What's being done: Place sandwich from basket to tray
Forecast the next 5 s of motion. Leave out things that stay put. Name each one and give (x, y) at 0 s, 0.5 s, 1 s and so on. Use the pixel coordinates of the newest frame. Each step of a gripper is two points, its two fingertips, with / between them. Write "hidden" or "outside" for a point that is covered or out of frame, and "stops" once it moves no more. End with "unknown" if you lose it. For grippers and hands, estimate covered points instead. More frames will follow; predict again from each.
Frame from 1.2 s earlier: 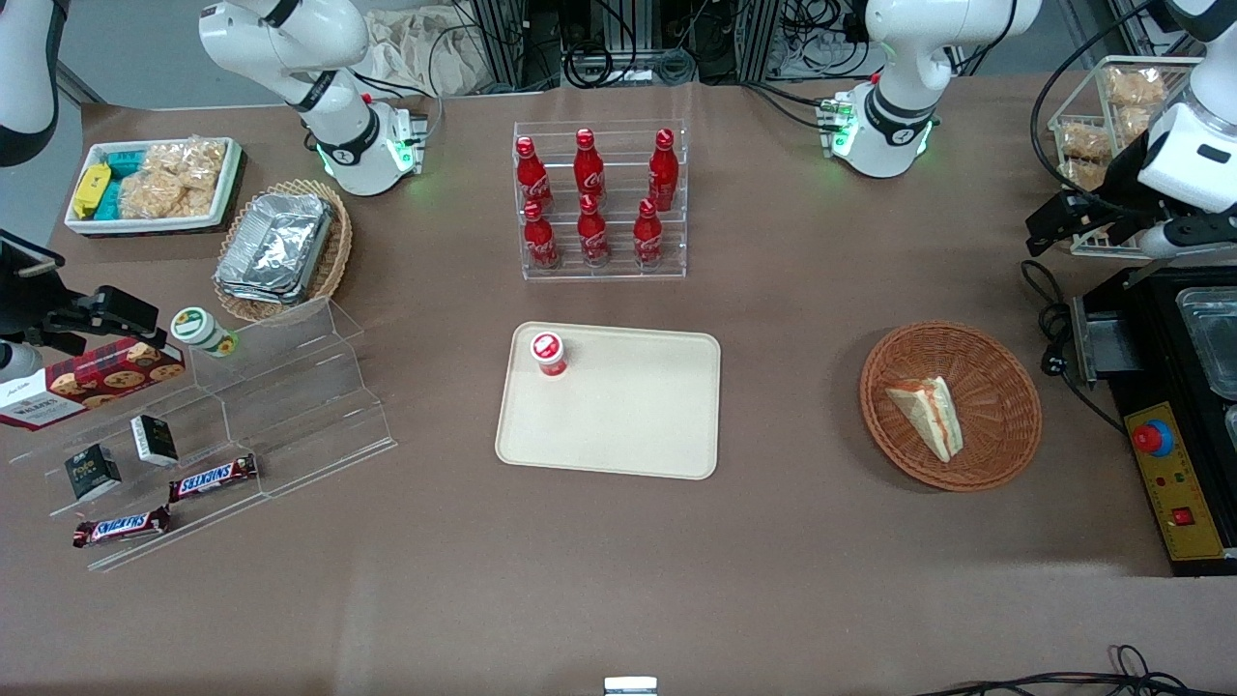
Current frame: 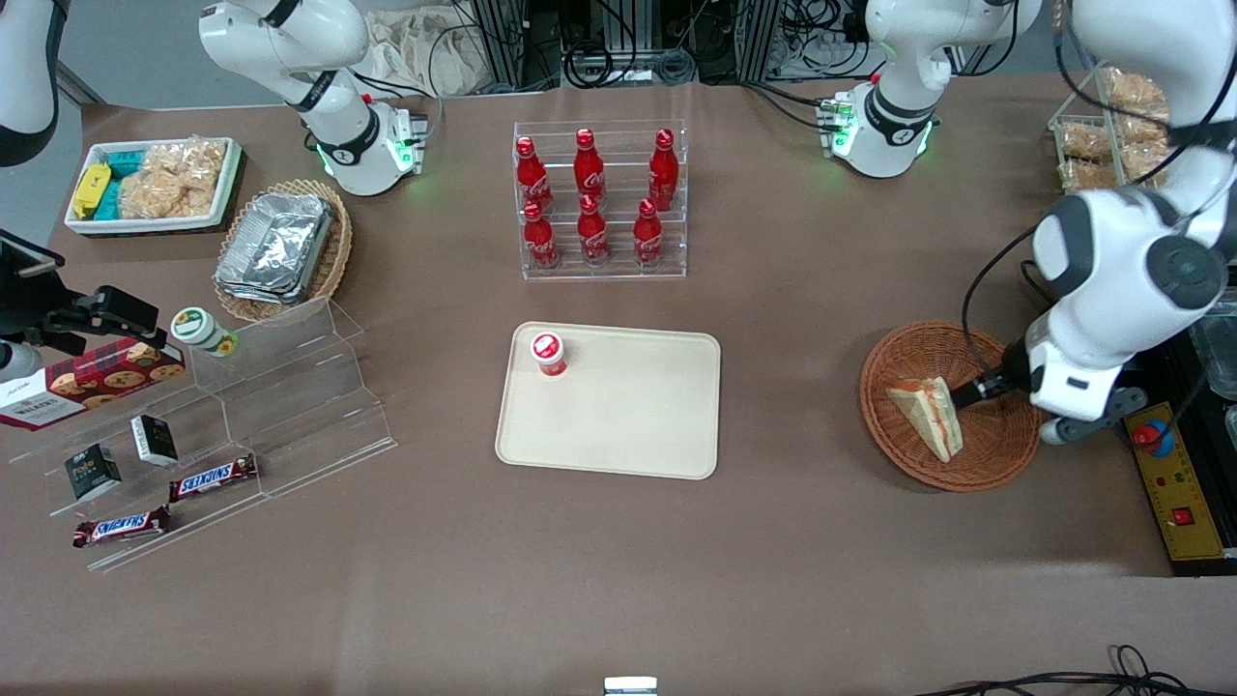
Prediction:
wrapped triangular sandwich: (928, 414) (928, 416) (928, 419) (943, 416) (971, 341) (843, 274) hidden hidden hidden (675, 396) (675, 396)
gripper: (961, 412)/(1010, 388) (916, 443)/(957, 416) (920, 436)/(940, 422) (947, 426)/(956, 421) (975, 354)/(987, 349) (841, 280)/(852, 275) (719, 328)/(728, 323) (680, 390)/(688, 385) (674, 402)/(684, 396) (662, 413)/(700, 389) (723, 379)/(769, 335)

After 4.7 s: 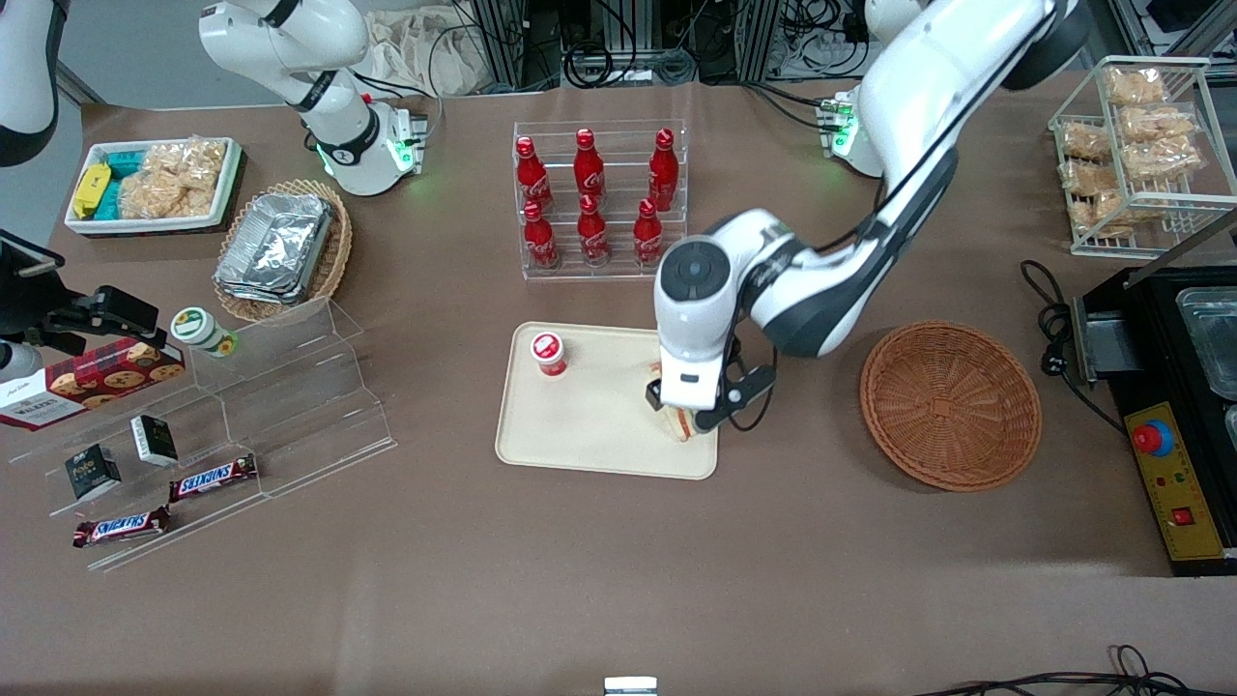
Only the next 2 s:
gripper: (675, 409)/(720, 376) (771, 378)/(815, 329) (866, 387)/(917, 342) (990, 358)/(1057, 333) (1065, 303)/(1138, 289)

